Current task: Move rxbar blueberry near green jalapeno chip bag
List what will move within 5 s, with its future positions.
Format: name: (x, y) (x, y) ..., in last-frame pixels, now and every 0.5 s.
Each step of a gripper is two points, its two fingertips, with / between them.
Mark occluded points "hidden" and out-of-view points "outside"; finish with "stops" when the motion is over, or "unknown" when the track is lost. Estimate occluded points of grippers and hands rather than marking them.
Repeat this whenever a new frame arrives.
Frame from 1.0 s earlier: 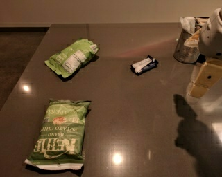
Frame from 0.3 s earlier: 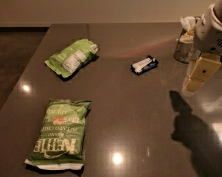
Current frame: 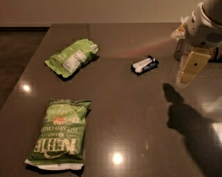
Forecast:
dark blue snack bar: (144, 65) (144, 65) (144, 65) (144, 65) (144, 65) (144, 66) (144, 66) (142, 70) (140, 73) (128, 83) (117, 95)
robot gripper: (180, 86)/(172, 36) (169, 79)/(156, 35) (158, 74)/(142, 37) (155, 75)/(137, 43) (152, 75)/(137, 50) (148, 72)/(138, 56) (145, 70)/(140, 62) (143, 74)/(138, 65) (141, 77)/(135, 68) (130, 87)/(123, 76) (119, 100)/(111, 87)

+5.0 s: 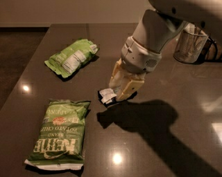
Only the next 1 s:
dark blue snack bar: (117, 95) (111, 105) (108, 109)
robot gripper: (119, 100)/(111, 87) (112, 110)/(105, 97) (108, 114)/(102, 101)

